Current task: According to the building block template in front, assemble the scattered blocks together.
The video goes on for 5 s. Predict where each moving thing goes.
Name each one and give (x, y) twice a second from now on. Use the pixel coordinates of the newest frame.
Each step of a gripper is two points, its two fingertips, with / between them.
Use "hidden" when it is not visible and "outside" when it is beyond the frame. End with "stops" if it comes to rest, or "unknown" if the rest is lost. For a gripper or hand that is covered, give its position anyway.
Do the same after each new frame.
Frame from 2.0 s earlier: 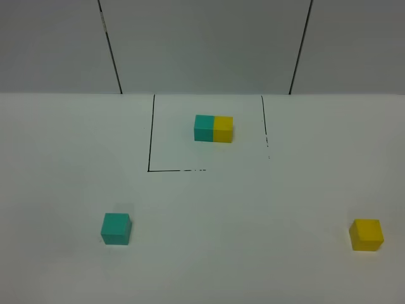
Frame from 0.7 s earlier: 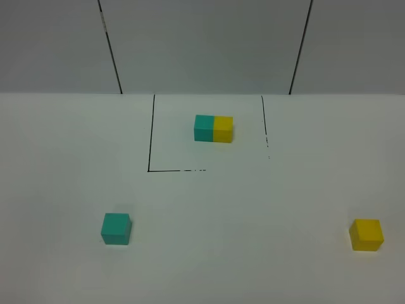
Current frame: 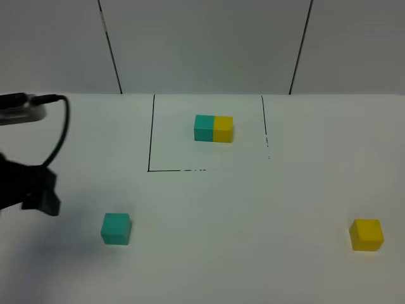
teal cube: (116, 229) (116, 229) (116, 229) (116, 229) (116, 229) (117, 189) (170, 172) (207, 194) (209, 210) stops
left gripper: (0, 213)/(55, 215) (65, 224)/(120, 227) (80, 224)/(136, 228) (87, 235)/(138, 238) (99, 235)/(129, 236) (105, 184)/(127, 197) (167, 170)/(165, 191) (203, 189)/(199, 213) (207, 207)/(204, 231) (207, 208)/(205, 232) (206, 203)/(203, 232)

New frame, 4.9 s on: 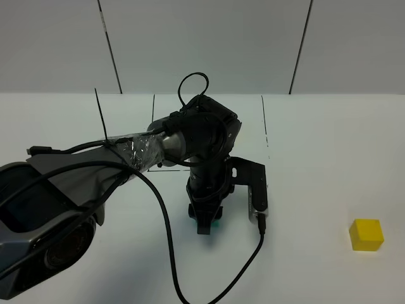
left gripper: (206, 209)/(204, 234) (206, 186)/(201, 226) (130, 133)/(149, 161) (0, 141)/(15, 147) outside outside outside outside outside outside outside

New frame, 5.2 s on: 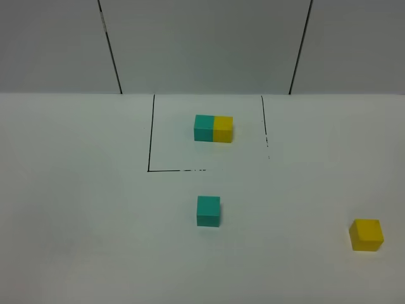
yellow cube: (366, 235) (366, 235) (366, 235) (366, 235) (345, 223) (320, 209) (296, 195) (271, 201) (245, 210) (233, 214) (232, 213)
right gripper: outside (364, 223)/(404, 225) (341, 228)/(399, 230) (337, 238)/(396, 238) (325, 232)/(367, 225) (313, 225)/(334, 210) (300, 217)/(301, 194) (276, 222)/(275, 198) (250, 229)/(249, 205) (237, 232)/(237, 208) (234, 233)/(235, 206)

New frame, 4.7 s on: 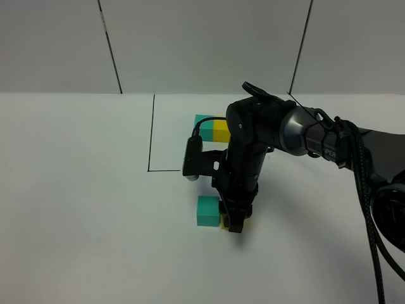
right gripper: (235, 232)/(235, 208) (234, 234)/(235, 204) (232, 237)/(235, 200) (230, 239)/(235, 195) (286, 183)/(318, 154) (332, 136)/(387, 120) outside outside outside outside outside

